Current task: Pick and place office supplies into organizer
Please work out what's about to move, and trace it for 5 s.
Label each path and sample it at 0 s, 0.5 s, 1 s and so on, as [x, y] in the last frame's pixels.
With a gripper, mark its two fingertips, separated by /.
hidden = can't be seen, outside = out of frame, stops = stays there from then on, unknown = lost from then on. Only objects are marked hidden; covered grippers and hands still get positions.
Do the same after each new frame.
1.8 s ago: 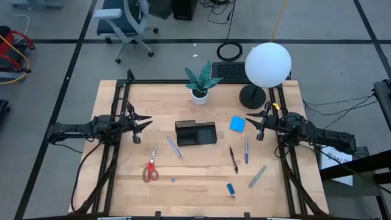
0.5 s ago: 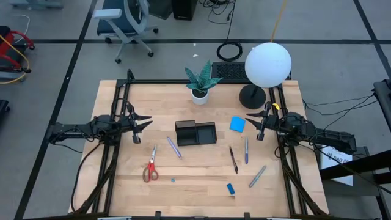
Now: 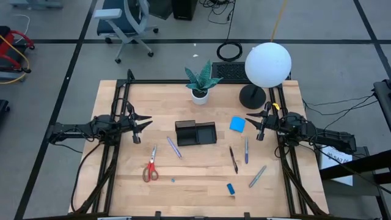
robot's right gripper: [245, 120]/[245, 116] [245, 120]/[245, 116] [245, 120]/[245, 116] [245, 120]/[245, 116] [245, 120]/[245, 116] [245, 120]/[245, 116] [245, 120]/[245, 116] [245, 120]/[245, 116] [245, 120]/[245, 116] [246, 119]/[246, 116] [252, 135]/[250, 132]

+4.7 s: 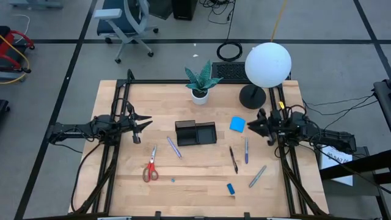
robot's right gripper: [247, 129]/[247, 127] [258, 135]/[255, 133] [250, 131]/[248, 128] [237, 129]/[236, 127] [240, 139]/[241, 137] [259, 142]/[261, 140] [264, 141]/[267, 139] [262, 157]/[263, 154] [259, 173]/[258, 170] [261, 176]/[258, 171] [259, 180]/[254, 174]

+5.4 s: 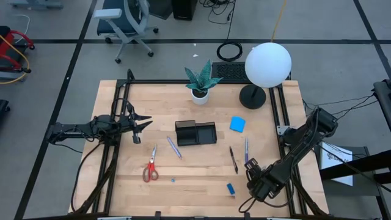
gray-blue pen: hidden hidden hidden hidden hidden hidden [218, 177] [199, 156] [191, 136] [190, 130] [189, 124]
robot's right gripper: [259, 182]/[254, 176] [261, 181]/[256, 175] [260, 181]/[258, 178] [260, 181]/[259, 180] [257, 184]/[256, 183] [242, 184]/[241, 183] [216, 178]/[216, 177] [196, 157]/[196, 156] [188, 136]/[188, 135] [198, 125]/[198, 124] [189, 121]/[189, 120]

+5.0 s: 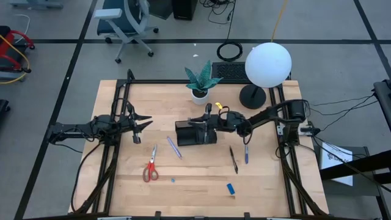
robot's right gripper: [189, 121]/[189, 120] [188, 120]/[188, 119] [188, 121]/[188, 119] [188, 122]/[188, 118] [188, 123]/[188, 119] [196, 134]/[196, 130] [212, 142]/[211, 138] [225, 143]/[225, 140] [232, 153]/[232, 149] [239, 156]/[237, 152] [250, 153]/[246, 150]

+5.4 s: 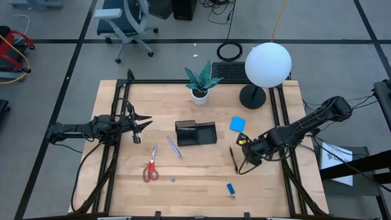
blue and silver pen: hidden hidden [246, 150] hidden hidden hidden [227, 152] [217, 146] [205, 140] [203, 132] [202, 124]
robot's right gripper: [249, 151]/[243, 148] [248, 153]/[242, 151] [251, 156]/[245, 154] [249, 156]/[248, 155] [248, 157]/[247, 156] [240, 155]/[239, 154] [227, 154]/[226, 153] [209, 150]/[209, 149] [201, 139]/[201, 138] [205, 123]/[205, 122] [204, 120]/[204, 119]

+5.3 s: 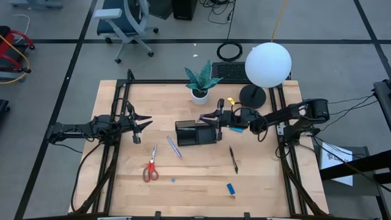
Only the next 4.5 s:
blue and silver pen: [201, 120] [195, 122] [191, 125] [190, 126] [189, 127] stops
robot's right gripper: [200, 117]/[200, 116] [190, 122]/[190, 121] [191, 120]/[191, 119] [191, 119]/[191, 117] [191, 119]/[191, 116] [192, 124]/[192, 120] [201, 129]/[201, 126] [211, 144]/[210, 142] [214, 145]/[213, 142] [217, 153]/[216, 150]

